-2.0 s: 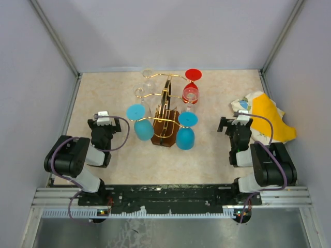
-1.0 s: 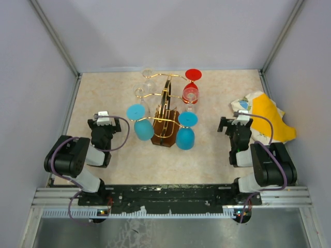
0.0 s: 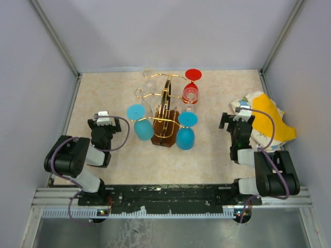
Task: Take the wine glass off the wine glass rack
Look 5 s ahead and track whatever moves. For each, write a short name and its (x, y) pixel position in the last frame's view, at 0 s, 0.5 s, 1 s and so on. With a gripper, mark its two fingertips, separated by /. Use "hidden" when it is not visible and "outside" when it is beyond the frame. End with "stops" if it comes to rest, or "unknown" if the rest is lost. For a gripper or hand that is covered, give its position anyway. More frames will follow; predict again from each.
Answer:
robot's right gripper: (224, 116)/(242, 118) (229, 112)/(247, 116) (238, 121)/(254, 128) (220, 109)/(237, 112) (211, 108)/(228, 108) (200, 116)/(217, 112) (202, 119)/(220, 116) (223, 113)/(240, 118) (226, 118)/(242, 124) (216, 116)/(232, 120) (212, 119)/(229, 122)

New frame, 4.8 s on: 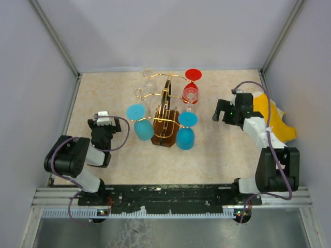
robot's left gripper: (99, 119)/(116, 117) (99, 119)/(116, 117) (98, 119)/(115, 117) (79, 104)/(95, 94) (81, 111)/(96, 100) (86, 106)/(103, 97) (92, 110)/(110, 103) (92, 110)/(109, 102) (92, 110)/(109, 103) stops
robot's right gripper: (213, 118)/(230, 121) (209, 123)/(226, 125) (213, 125)/(230, 130) (214, 123)/(231, 129) (218, 108)/(235, 115) (213, 86)/(221, 92) (200, 74)/(206, 79) (198, 73)/(201, 76) (197, 74)/(198, 75) (196, 73)/(196, 73) (198, 75)/(198, 75)

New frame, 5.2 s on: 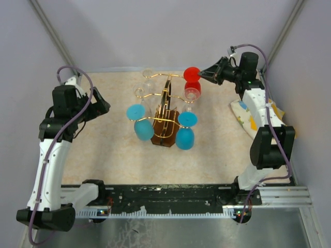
red wine glass: (192, 84) (189, 85) (186, 83) (190, 65) (227, 51) (244, 67) (258, 72) (259, 78) (255, 82) (247, 81) (251, 81)
robot's left gripper: (91, 112)/(109, 105) (92, 114)/(109, 107) (92, 116)/(110, 108) (93, 116)/(110, 108) (94, 117)/(111, 110) (99, 118)/(116, 112) (102, 116)/(118, 110) (105, 115)/(120, 109) (105, 116)/(120, 110) (103, 116)/(119, 111) (101, 116)/(117, 110)
robot's right gripper: (198, 74)/(198, 75) (195, 73)/(195, 74) (191, 74)/(191, 74) (194, 54)/(194, 55) (224, 46)/(225, 46) (224, 67)/(224, 67) (237, 76)/(238, 76) (241, 83)/(241, 83) (238, 90)/(239, 89) (228, 89)/(234, 85) (215, 86)/(224, 82)

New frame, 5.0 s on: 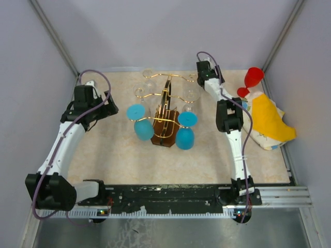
clear wine glass: (149, 83) (149, 83) (149, 83) (149, 83) (149, 83) (147, 81) (144, 79) (142, 79) (142, 81) (145, 80) (150, 76)
robot's left gripper: (100, 115)/(117, 109) (101, 85)/(114, 79) (121, 68)/(129, 63) (135, 65)/(139, 59) (144, 68)/(149, 64) (146, 67)/(147, 67) (148, 67)/(148, 67) (142, 68)/(142, 68) (143, 71)/(143, 71) (145, 69)/(145, 69) (149, 64)/(149, 64)
robot's right gripper: (213, 85)/(223, 81) (205, 64)/(216, 64) (209, 58)/(224, 60) (212, 64)/(228, 66) (210, 68)/(226, 69) (211, 71)/(227, 73) (214, 73)/(230, 75) (213, 74)/(230, 76) (214, 73)/(231, 76) (215, 74)/(232, 77) (216, 75)/(233, 77)

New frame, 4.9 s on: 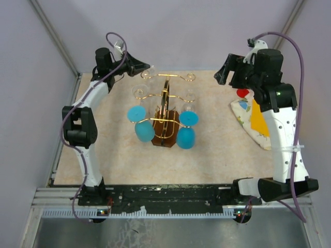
clear wine glass: (151, 79) (142, 61) (94, 73) (82, 83) (71, 93) (73, 94) (78, 91) (78, 90) (73, 89) (75, 71) (92, 57)
robot's left gripper: (149, 66)/(149, 66) (138, 49)/(138, 49) (100, 68)/(100, 68) (99, 85)/(99, 85) (92, 93)/(92, 93) (93, 97)/(93, 97) (99, 95)/(99, 95) (100, 95)/(100, 95) (95, 90)/(95, 90) (89, 65)/(89, 65) (125, 50)/(125, 50)
robot's right gripper: (216, 75)/(233, 78) (217, 77)/(235, 79) (217, 84)/(234, 86) (209, 95)/(225, 96) (207, 95)/(222, 96) (206, 96)/(220, 97) (205, 97)/(219, 97) (205, 97)/(219, 98) (205, 97)/(219, 98) (204, 98)/(219, 99) (200, 97)/(214, 97)

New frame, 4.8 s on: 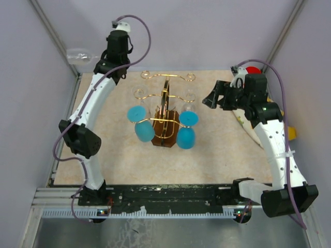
clear wine glass: (83, 57) (107, 57) (136, 67) (147, 84) (147, 82) (146, 79) (147, 80) (148, 80) (148, 80) (148, 78) (164, 58)
robot's left gripper: (110, 51)/(110, 51) (125, 51)/(125, 51) (140, 75)/(140, 75) (141, 96)/(141, 96) (141, 96)/(141, 96) (143, 95)/(143, 95) (145, 97)/(145, 97) (145, 97)/(145, 97) (145, 97)/(145, 97) (146, 95)/(146, 95) (137, 80)/(142, 107)
robot's right gripper: (203, 101)/(217, 102) (194, 84)/(206, 85) (184, 62)/(186, 71) (161, 62)/(160, 74) (157, 65)/(155, 79) (153, 63)/(150, 80) (143, 65)/(141, 81) (142, 66)/(141, 80) (142, 66)/(141, 79) (142, 65)/(141, 78) (146, 57)/(145, 70)

